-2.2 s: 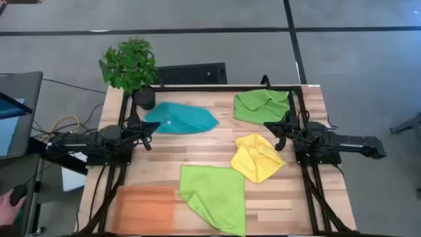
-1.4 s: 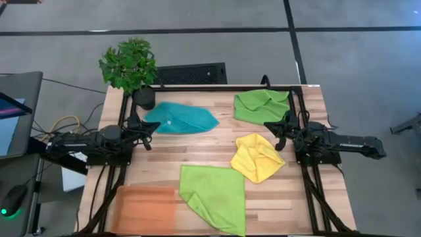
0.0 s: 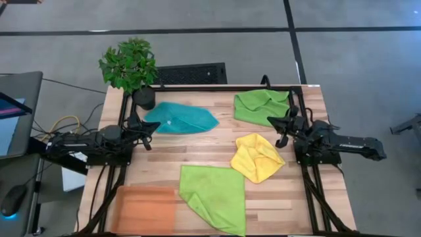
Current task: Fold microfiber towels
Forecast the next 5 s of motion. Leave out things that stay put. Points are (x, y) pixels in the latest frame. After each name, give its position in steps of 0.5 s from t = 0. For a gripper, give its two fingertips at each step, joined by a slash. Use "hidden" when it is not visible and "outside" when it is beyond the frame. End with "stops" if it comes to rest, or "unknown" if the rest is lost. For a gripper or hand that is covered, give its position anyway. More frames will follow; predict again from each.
robot's left gripper: (161, 123)/(161, 123) (161, 123)/(161, 123) (161, 123)/(161, 123) (161, 123)/(161, 123) (161, 123)/(161, 123) (162, 128)/(162, 128) (169, 122)/(169, 122) (185, 122)/(185, 122) stops
robot's right gripper: (267, 118)/(268, 117) (267, 121)/(267, 120) (272, 117)/(272, 115) (266, 131)/(266, 129) (263, 146)/(263, 145) (256, 150)/(255, 149) (250, 144)/(250, 143) (258, 143)/(258, 142) (259, 142)/(261, 139) (257, 151)/(261, 145) (258, 153)/(259, 146)

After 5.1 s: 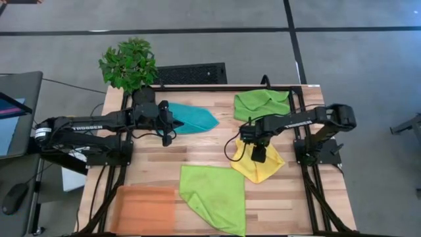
robot's left gripper: (184, 124)/(184, 124) (184, 124)/(184, 124) (183, 124)/(183, 124) (183, 125)/(183, 125) (183, 125)/(183, 125) (183, 125)/(183, 125) (183, 125)/(183, 125) (183, 125)/(183, 125) (183, 125)/(183, 125) (183, 124)/(183, 124) (193, 123)/(193, 123)
robot's right gripper: (258, 151)/(259, 144) (258, 149)/(258, 142) (259, 152)/(259, 145) (264, 152)/(265, 146) (271, 156)/(276, 151) (274, 160)/(280, 156) (276, 160)/(282, 156) (275, 160)/(280, 157) (275, 156)/(276, 155) (275, 139)/(275, 139) (273, 136)/(273, 136)

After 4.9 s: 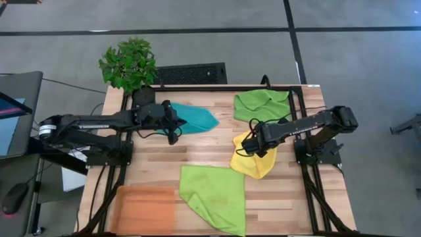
yellow microfiber towel: (254, 154) (254, 154) (254, 154) (254, 154) (254, 154) (254, 154) (254, 154) (253, 153) (251, 150) (249, 148) (247, 145)
robot's left gripper: (188, 122)/(188, 122) (209, 126)/(209, 126) (221, 127)/(222, 131) (229, 133)/(229, 138) (235, 137)/(236, 142) (233, 135)/(234, 140) (233, 137)/(234, 142) (233, 140)/(233, 140) (228, 131)/(228, 131) (224, 123)/(224, 123) (224, 124)/(224, 124)
robot's right gripper: (273, 136)/(273, 136) (273, 136)/(273, 136) (273, 135)/(273, 135) (272, 135)/(273, 134) (272, 135)/(272, 134) (272, 135)/(272, 135) (272, 135)/(273, 135) (273, 136)/(273, 136) (273, 135)/(274, 134) (271, 130)/(272, 129) (264, 129)/(265, 128)

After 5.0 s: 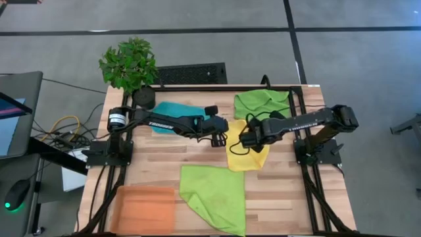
yellow microfiber towel: (247, 145) (245, 145) (241, 144) (238, 143) (238, 143) (237, 143) (228, 138) (220, 132) (215, 127) (216, 116) (220, 102)
robot's left gripper: (224, 124)/(224, 124) (223, 120)/(223, 120) (220, 116)/(220, 116) (220, 117)/(220, 117) (221, 118)/(221, 118) (223, 118)/(223, 118) (220, 113)/(220, 113) (215, 107)/(215, 107) (213, 105)/(213, 105) (208, 103)/(208, 103) (207, 81)/(207, 81)
robot's right gripper: (264, 129)/(265, 128) (259, 132)/(263, 128) (250, 134)/(252, 129) (237, 134)/(238, 129) (231, 123)/(233, 119) (232, 122)/(233, 117) (234, 121)/(236, 117) (239, 125)/(240, 120) (239, 126)/(240, 121) (244, 117)/(244, 117) (254, 91)/(254, 91)

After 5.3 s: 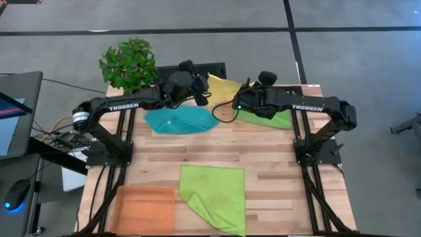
yellow microfiber towel: (223, 93) (225, 90) (229, 85) (224, 103) (224, 115) (224, 128) (224, 136) (224, 136) (224, 133) stops
robot's left gripper: (208, 75)/(208, 75) (208, 71)/(208, 71) (204, 68)/(204, 68) (198, 94)/(198, 94) (195, 122)/(195, 122) (192, 145)/(192, 145) (189, 157)/(189, 157) (192, 152)/(192, 152) (197, 131)/(197, 131) (201, 122)/(201, 122) (199, 115)/(200, 116)
robot's right gripper: (257, 83)/(257, 83) (259, 80)/(259, 80) (260, 73)/(260, 73) (253, 96)/(253, 96) (251, 125)/(251, 125) (247, 148)/(247, 147) (241, 161)/(241, 161) (242, 158)/(242, 158) (246, 137)/(246, 137) (248, 125)/(248, 125) (248, 124)/(250, 121)

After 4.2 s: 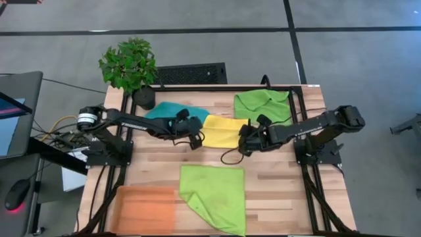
yellow microfiber towel: (224, 132) (224, 131) (224, 130) (224, 130) (224, 130) (224, 130) (225, 130) (228, 131) (232, 131) (235, 132) (239, 133)
robot's left gripper: (199, 127)/(199, 127) (202, 120)/(202, 120) (200, 115)/(202, 119) (203, 123)/(203, 129) (204, 136)/(204, 142) (205, 137)/(205, 143) (204, 135)/(204, 141) (208, 135)/(208, 135) (220, 134)/(220, 134) (227, 134)/(227, 134) (239, 134)/(239, 134)
robot's right gripper: (247, 130)/(247, 130) (248, 125)/(248, 124) (248, 124)/(251, 120) (246, 127)/(250, 121) (240, 138)/(243, 131) (239, 140)/(242, 133) (239, 140)/(242, 133) (244, 140)/(247, 133) (250, 140)/(253, 133) (251, 140)/(253, 133) (251, 145)/(253, 138)

